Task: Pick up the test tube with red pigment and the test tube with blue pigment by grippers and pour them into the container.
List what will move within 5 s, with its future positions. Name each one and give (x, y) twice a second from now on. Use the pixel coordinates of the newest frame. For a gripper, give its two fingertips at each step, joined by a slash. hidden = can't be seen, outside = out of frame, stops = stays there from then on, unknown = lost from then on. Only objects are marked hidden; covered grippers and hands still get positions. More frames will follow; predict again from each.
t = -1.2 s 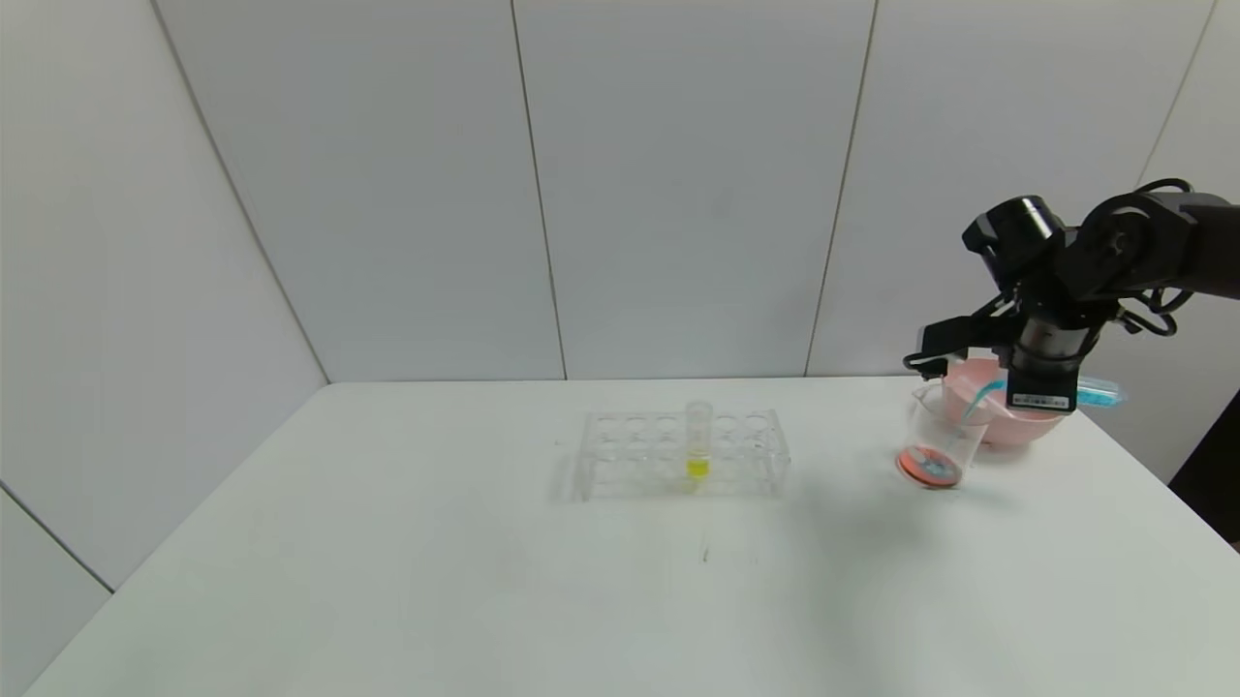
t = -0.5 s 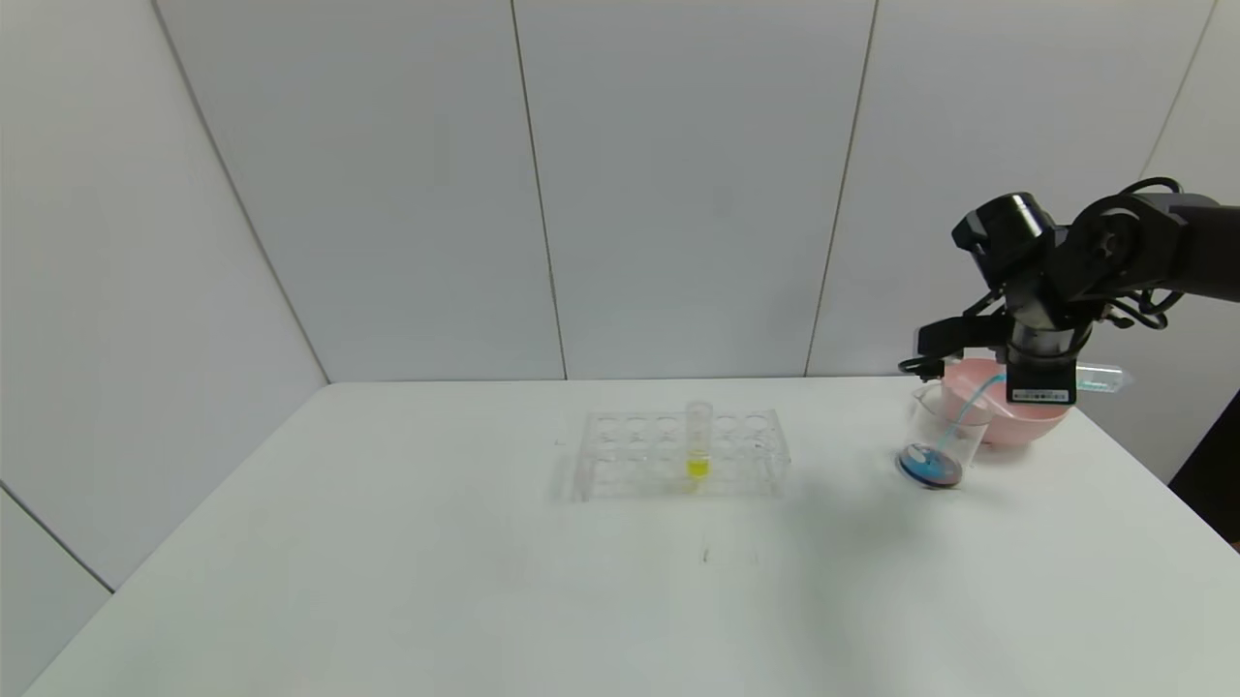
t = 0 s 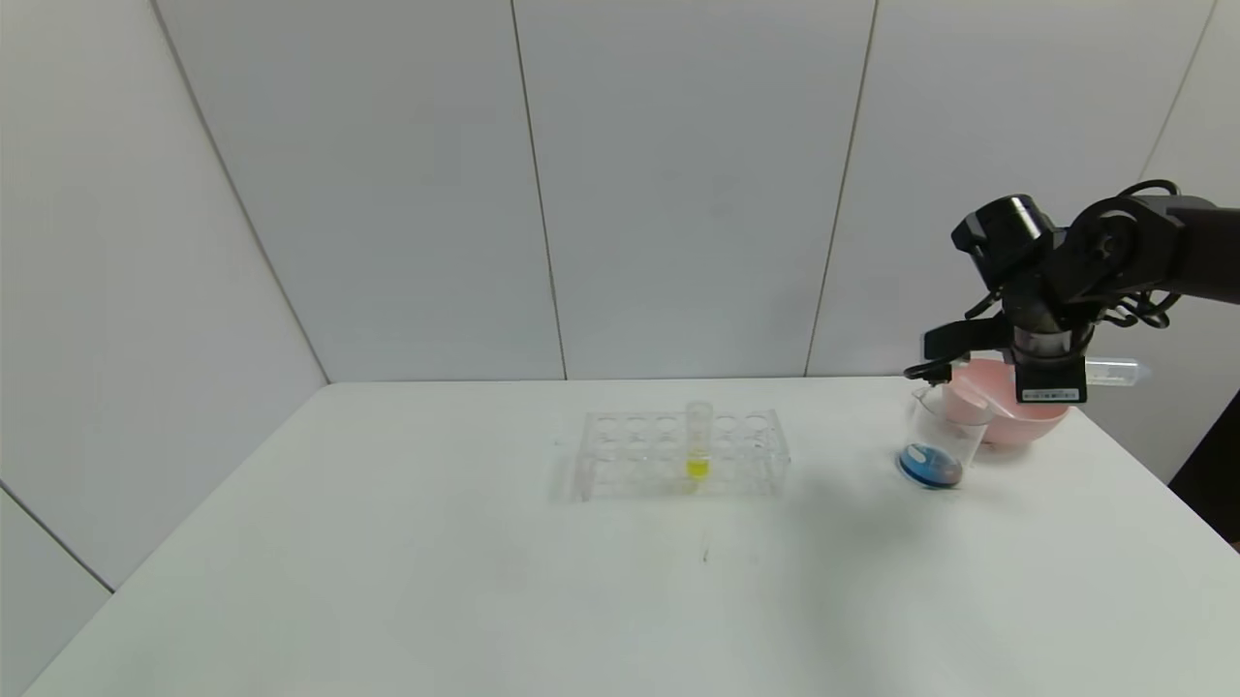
clear test tube with blue pigment: (1079, 370) (1068, 372) (1056, 374) (1041, 371) (1021, 356) (1056, 313) (1048, 319) (1038, 328) (1025, 347) (1018, 381) (1029, 409)
robot's right gripper: (1049, 380)/(1047, 358) (1052, 374)/(1049, 352) (1047, 369)/(1046, 346) (992, 379)/(1003, 362) (1002, 333)/(1019, 327) (1052, 279)/(1074, 279) (1109, 301)/(1132, 303) (1051, 294)/(1071, 294) (1024, 327)/(1043, 328) (1013, 322)/(1053, 324) (953, 297)/(1014, 303)

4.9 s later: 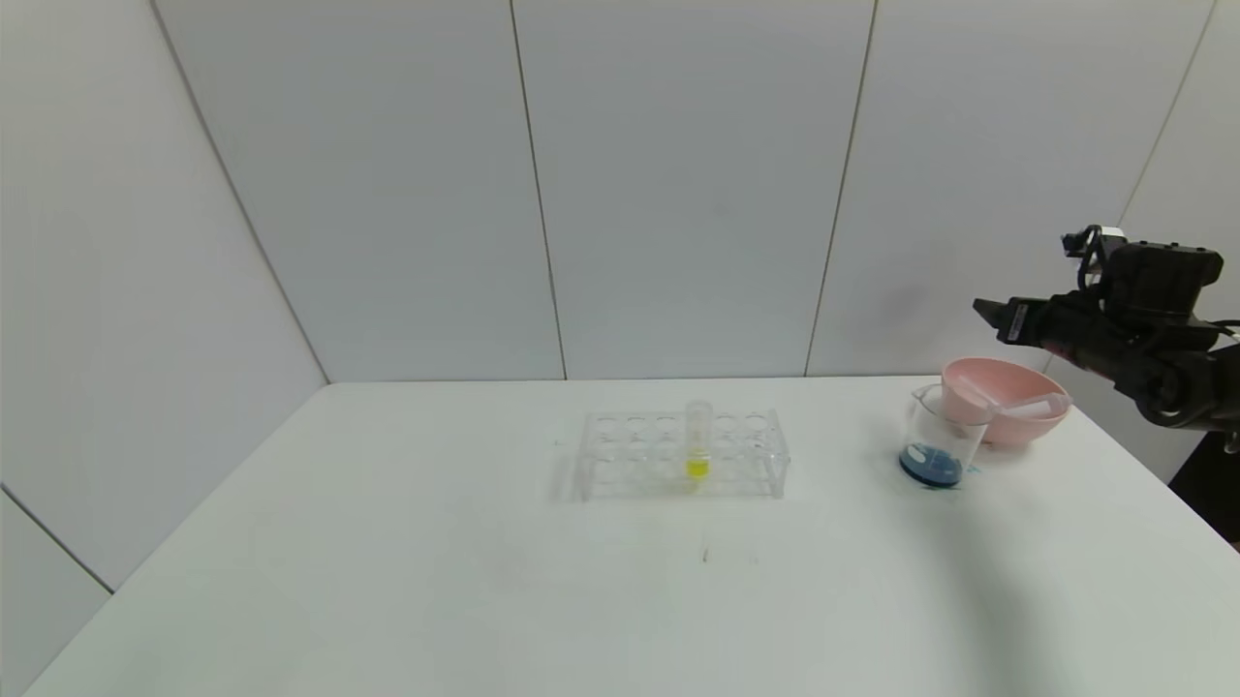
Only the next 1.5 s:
robot's right gripper: (978, 302)/(1035, 307) (914, 296)/(983, 301) (1011, 243)/(1102, 252) outside

